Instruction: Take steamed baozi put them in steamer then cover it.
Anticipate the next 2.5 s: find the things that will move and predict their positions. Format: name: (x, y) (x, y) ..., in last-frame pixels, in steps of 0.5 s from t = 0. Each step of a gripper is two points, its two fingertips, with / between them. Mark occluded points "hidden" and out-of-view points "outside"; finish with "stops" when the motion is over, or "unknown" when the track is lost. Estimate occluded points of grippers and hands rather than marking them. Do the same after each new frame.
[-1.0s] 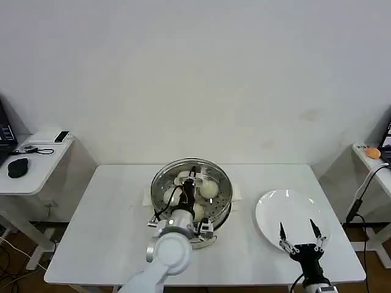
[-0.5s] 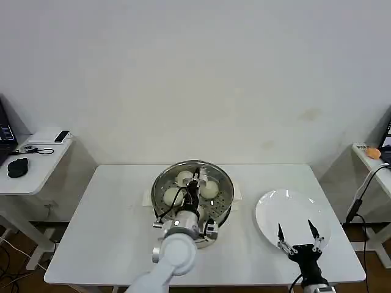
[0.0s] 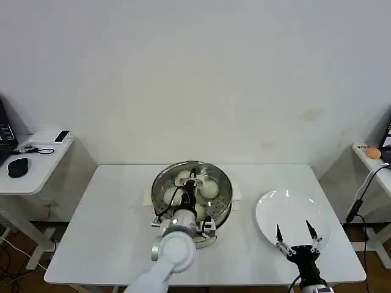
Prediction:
robot's left gripper: (199, 172)/(199, 172) (199, 174)/(199, 174) (198, 165)/(199, 181) (192, 168)/(194, 184) (177, 175)/(182, 193) (123, 187)/(143, 201)
robot's right gripper: (280, 222)/(305, 219) (277, 222)/(302, 219) (276, 223)/(301, 219) (276, 223)/(301, 219) (275, 223)/(300, 219) (274, 229)/(298, 225)

